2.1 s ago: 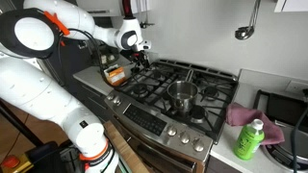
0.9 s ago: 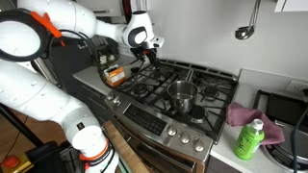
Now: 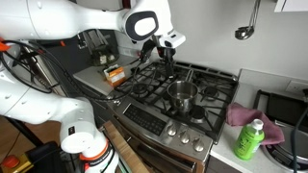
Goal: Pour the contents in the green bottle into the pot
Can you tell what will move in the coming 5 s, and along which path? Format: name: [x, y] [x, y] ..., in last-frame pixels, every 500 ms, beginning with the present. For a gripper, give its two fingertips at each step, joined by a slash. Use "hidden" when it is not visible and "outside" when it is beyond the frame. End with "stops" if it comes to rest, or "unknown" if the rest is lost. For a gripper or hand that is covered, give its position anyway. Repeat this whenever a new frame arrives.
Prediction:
gripper: [173, 81]/[172, 70] [172, 81]/[172, 70] [188, 91]/[192, 79] [209, 107]/[212, 92] [209, 105]/[212, 90] [227, 117]/[226, 99] [249, 121]/[243, 102] [257, 129]/[252, 108] [260, 135]/[256, 113] [260, 137]/[259, 115] [255, 140]/[255, 120]

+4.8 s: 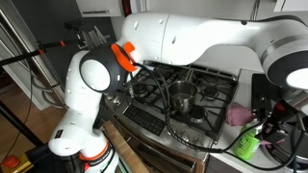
green bottle: [249, 140] [249, 140] [249, 140] [249, 140] [249, 140] [248, 139] [248, 136] [253, 128] [267, 115] [250, 103] [246, 102]
gripper: [258, 139]/[257, 118] [253, 143]/[253, 123] [249, 147]/[251, 126] [251, 148]/[253, 128] [251, 148]/[256, 129] [250, 144]/[253, 131] [249, 141]/[252, 128] [254, 129]/[254, 117] [266, 112]/[260, 103] [247, 98]/[242, 92] [243, 98]/[239, 92]

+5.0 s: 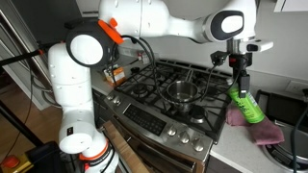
green bottle: [246, 102] [233, 94] [224, 91] [219, 89] [218, 87] [215, 83] [213, 82] [210, 81] [210, 81] [210, 79] [211, 76]
gripper: [243, 98]/[239, 92] [233, 90]/[229, 85] [217, 85]/[214, 82] [217, 85]/[214, 82] [214, 82]/[212, 79] [211, 78]/[209, 76] [210, 79]/[208, 77] [206, 77]/[205, 75] [203, 77]/[202, 76] [203, 75]/[203, 74] [203, 73]/[203, 73]

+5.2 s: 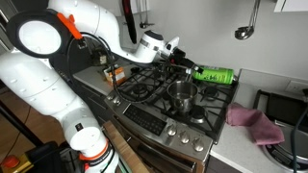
green bottle: [212, 75] [213, 71] [214, 67] [214, 65] [215, 63] [215, 63] [214, 71] [212, 80] [213, 85] [215, 91] [217, 96]
gripper: [203, 71]/[204, 72] [203, 67]/[204, 69] [204, 64]/[206, 66] [205, 62]/[206, 65] [205, 61]/[207, 64] [206, 59]/[208, 63] [205, 67]/[206, 68] [201, 78]/[203, 75] [201, 80]/[203, 77] [203, 83]/[205, 79] [211, 92]/[213, 85]

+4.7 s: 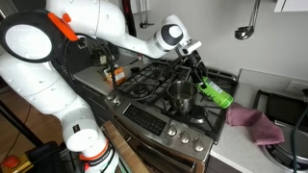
green bottle: [215, 93] [219, 98] [220, 102] [225, 111] [230, 117] [233, 121] [236, 124] [238, 127] stops
gripper: [206, 88]/[208, 82] [212, 97]/[215, 88] [212, 98]/[216, 89] [216, 108]/[221, 98] [224, 117]/[232, 106] [228, 122]/[240, 114] [232, 127]/[246, 122] [231, 127]/[247, 122] [234, 127]/[255, 122] [236, 126]/[258, 119] [243, 128]/[261, 117]

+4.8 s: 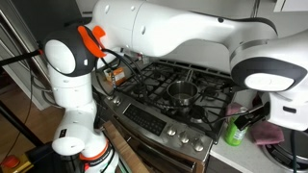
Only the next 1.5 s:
gripper: [240, 129]/[260, 121] [245, 117]/[257, 103] [241, 95]/[243, 83] [246, 87]/[238, 77]

